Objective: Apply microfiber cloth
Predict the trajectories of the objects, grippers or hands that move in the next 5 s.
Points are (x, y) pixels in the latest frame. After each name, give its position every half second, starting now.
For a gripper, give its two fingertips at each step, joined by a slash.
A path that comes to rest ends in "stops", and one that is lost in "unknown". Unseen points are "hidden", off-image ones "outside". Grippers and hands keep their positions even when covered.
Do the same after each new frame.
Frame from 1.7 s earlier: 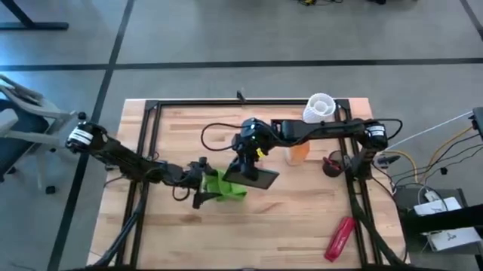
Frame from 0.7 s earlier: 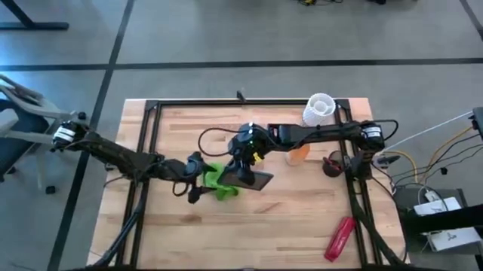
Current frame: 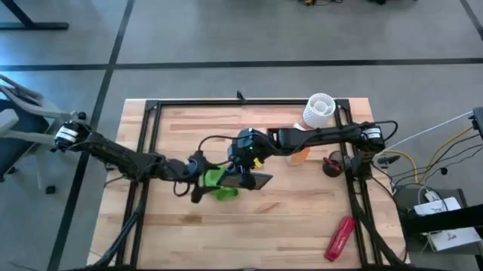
tablet with teal back: (244, 179) (246, 178) (246, 177) (247, 177) (247, 177) (241, 166) (234, 156) (229, 147) (225, 144) (227, 144) (232, 146)
green microfiber cloth: (220, 182) (221, 182) (221, 182) (221, 182) (221, 182) (221, 182) (220, 182) (219, 181) (217, 179) (215, 171) (209, 163)
left gripper: (221, 168)/(221, 187) (224, 168)/(224, 185) (225, 172)/(226, 181) (226, 174)/(226, 180) (226, 173)/(226, 181) (221, 166)/(221, 172) (216, 158)/(216, 162) (211, 151)/(211, 154) (208, 148)/(208, 151) (209, 148)/(209, 151) (212, 149)/(212, 152)
right gripper: (241, 177)/(244, 180) (241, 176)/(244, 179) (241, 176)/(244, 179) (240, 175)/(244, 180) (240, 174)/(244, 181) (235, 174)/(239, 185) (231, 174)/(234, 188) (225, 174)/(228, 190) (215, 174)/(218, 183) (214, 167)/(217, 169) (212, 157)/(215, 157)

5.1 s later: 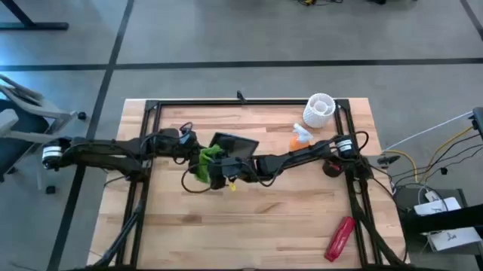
tablet with teal back: (233, 146) (232, 147) (235, 149) (242, 153) (244, 155) (242, 156) (242, 156) (245, 155) (243, 155) (247, 164) (249, 166)
green microfiber cloth: (210, 163) (224, 161) (236, 160) (239, 159) (237, 159) (248, 165) (250, 170) (240, 169) (248, 171) (251, 172) (253, 171)
left gripper: (214, 149)/(214, 153) (214, 150)/(214, 154) (217, 153)/(217, 157) (223, 157)/(223, 161) (223, 159)/(223, 162) (220, 158)/(220, 162) (221, 157)/(221, 161) (223, 158)/(223, 161) (222, 158)/(222, 162) (226, 167)/(226, 171) (230, 170)/(229, 174)
right gripper: (214, 155)/(217, 156) (230, 153)/(233, 154) (242, 152)/(245, 153) (242, 151)/(245, 152) (238, 154)/(241, 154) (246, 161)/(250, 161) (249, 163)/(252, 163) (241, 161)/(244, 161) (254, 162)/(257, 162) (252, 164)/(255, 163) (246, 165)/(249, 165)

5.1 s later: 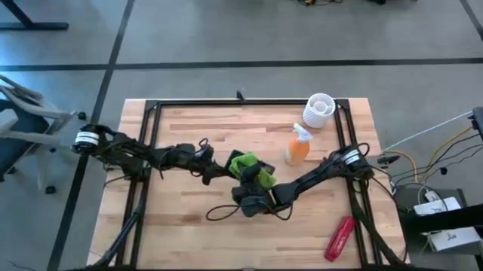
tablet with teal back: (249, 166) (248, 163) (244, 159) (244, 158) (245, 157) (245, 156) (245, 155) (243, 152) (242, 144) (242, 142) (237, 142)
green microfiber cloth: (253, 170) (250, 173) (256, 177) (253, 163) (246, 157) (255, 170) (261, 166) (264, 164) (261, 166) (260, 152) (262, 150)
left gripper: (230, 171)/(229, 175) (228, 168)/(227, 172) (224, 165)/(223, 169) (225, 164)/(224, 168) (226, 164)/(225, 168) (225, 162)/(225, 166) (225, 161)/(224, 164) (223, 157)/(222, 160) (221, 149)/(221, 152) (223, 148)/(223, 151) (218, 148)/(218, 151)
right gripper: (244, 166)/(248, 165) (238, 169)/(241, 168) (246, 175)/(249, 175) (240, 159)/(243, 158) (232, 152)/(235, 150) (241, 165)/(245, 164) (253, 159)/(256, 158) (260, 157)/(263, 156) (254, 161)/(257, 160) (251, 147)/(254, 146) (259, 139)/(262, 139)

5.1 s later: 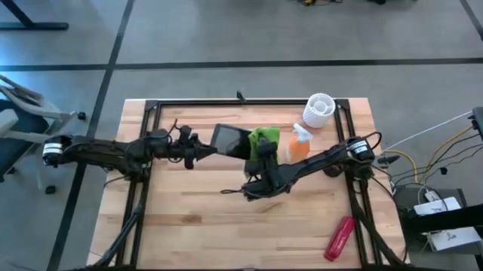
tablet with teal back: (236, 142) (236, 140) (236, 138) (239, 140) (238, 139) (233, 142) (229, 150) (225, 159) (227, 158) (229, 159) (230, 163)
green microfiber cloth: (263, 150) (258, 156) (253, 162) (250, 164) (248, 168) (249, 169) (250, 166) (252, 164) (239, 171) (234, 174) (240, 170)
left gripper: (217, 148)/(217, 151) (216, 142)/(216, 145) (216, 136)/(216, 139) (222, 137)/(222, 141) (220, 135)/(220, 139) (215, 140)/(215, 144) (213, 153)/(214, 156) (211, 166)/(212, 169) (216, 170)/(217, 172) (219, 173)/(220, 176) (220, 175)/(221, 178)
right gripper: (261, 139)/(264, 138) (258, 147)/(261, 147) (255, 156)/(258, 156) (251, 158)/(254, 158) (247, 163)/(250, 163) (246, 165)/(248, 166) (247, 164)/(249, 166) (248, 163)/(249, 166) (233, 168)/(235, 171) (227, 170)/(229, 173) (233, 166)/(236, 168)

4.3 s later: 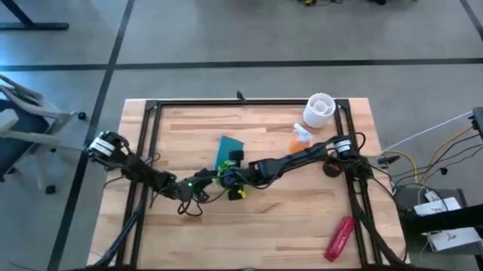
tablet with teal back: (228, 157) (230, 162) (231, 166) (233, 170) (233, 170) (234, 173) (236, 176) stops
green microfiber cloth: (232, 175) (238, 171) (244, 167) (250, 163) (250, 164) (247, 168) (244, 172) (241, 175) (248, 179) (259, 176) (262, 161)
left gripper: (219, 172)/(220, 175) (220, 174)/(221, 177) (221, 176)/(222, 179) (222, 178)/(223, 181) (223, 180)/(223, 183) (223, 182)/(224, 185) stops
right gripper: (225, 172)/(226, 175) (231, 167)/(233, 170) (237, 163)/(240, 165) (243, 159)/(246, 160) (243, 162)/(246, 163) (239, 167)/(242, 168) (235, 172)/(238, 173) (232, 177)/(235, 178) (239, 177)/(242, 179) (251, 174)/(254, 175) (253, 161)/(256, 163)

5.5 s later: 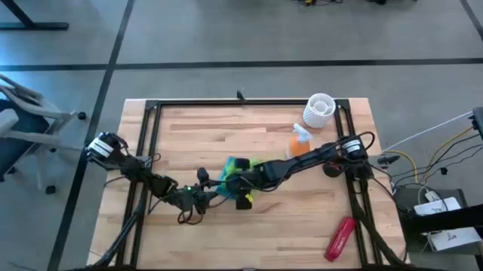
tablet with teal back: (235, 178) (235, 177) (235, 176) (235, 174) (236, 171) (236, 167) (239, 163) (242, 158) stops
green microfiber cloth: (243, 175) (237, 178) (233, 179) (245, 176) (263, 169) (259, 182) (256, 187) (255, 189) (241, 193) (213, 201) (215, 206)
left gripper: (222, 182)/(221, 192) (222, 179)/(221, 193) (222, 178)/(221, 193) (222, 175)/(222, 191) (223, 170)/(222, 187) (224, 166)/(224, 182) (226, 163)/(226, 179) (228, 161)/(229, 176) (223, 157)/(224, 172) (211, 150)/(214, 165) (211, 142)/(217, 155)
right gripper: (235, 172)/(238, 174) (229, 175)/(232, 177) (226, 176)/(229, 178) (240, 175)/(243, 176) (255, 169)/(258, 171) (251, 181)/(254, 182) (249, 185)/(252, 187) (248, 187)/(251, 189) (236, 190)/(239, 192) (213, 193)/(217, 198) (211, 196)/(222, 209)

